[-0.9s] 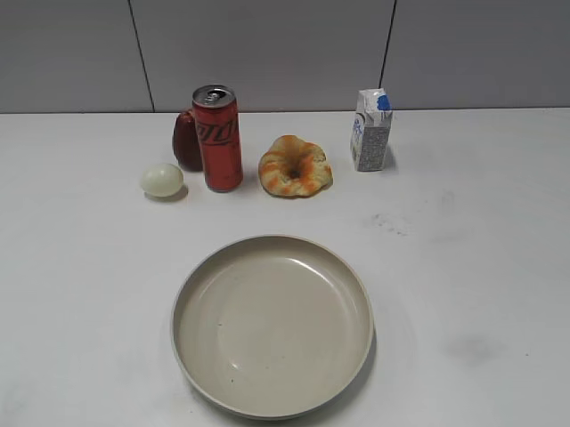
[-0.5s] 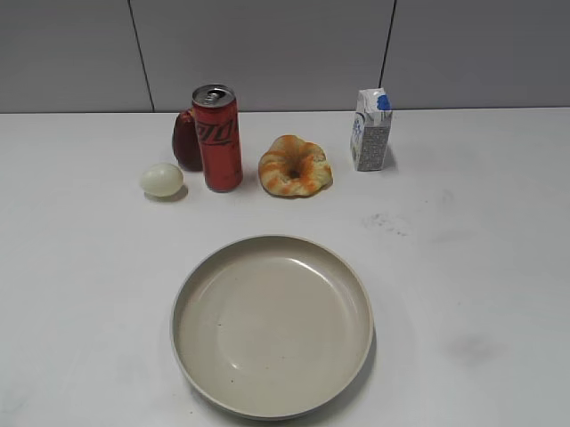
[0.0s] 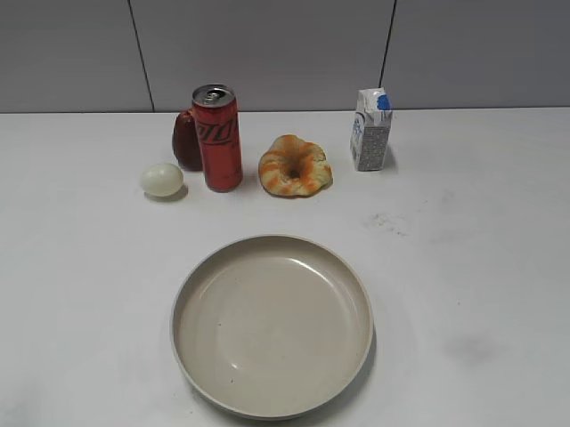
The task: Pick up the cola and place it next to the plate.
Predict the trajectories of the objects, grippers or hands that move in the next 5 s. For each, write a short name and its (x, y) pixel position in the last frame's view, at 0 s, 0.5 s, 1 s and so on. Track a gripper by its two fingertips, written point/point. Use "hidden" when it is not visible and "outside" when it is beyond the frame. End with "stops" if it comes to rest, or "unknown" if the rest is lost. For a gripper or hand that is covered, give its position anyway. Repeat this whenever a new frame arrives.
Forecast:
red cola can: (218, 138) (218, 138) (218, 138) (218, 138) (217, 136) (217, 132) (271, 80) (391, 195) (410, 243) (411, 249) (411, 249)
robot's left gripper: outside outside/(31, 18) (158, 32)/(206, 42) (191, 80)/(236, 92) (198, 109)/(239, 120) (199, 102)/(232, 111) (262, 42)/(302, 53) (405, 147)/(452, 173) (402, 208)/(442, 239) (407, 203)/(461, 240) outside

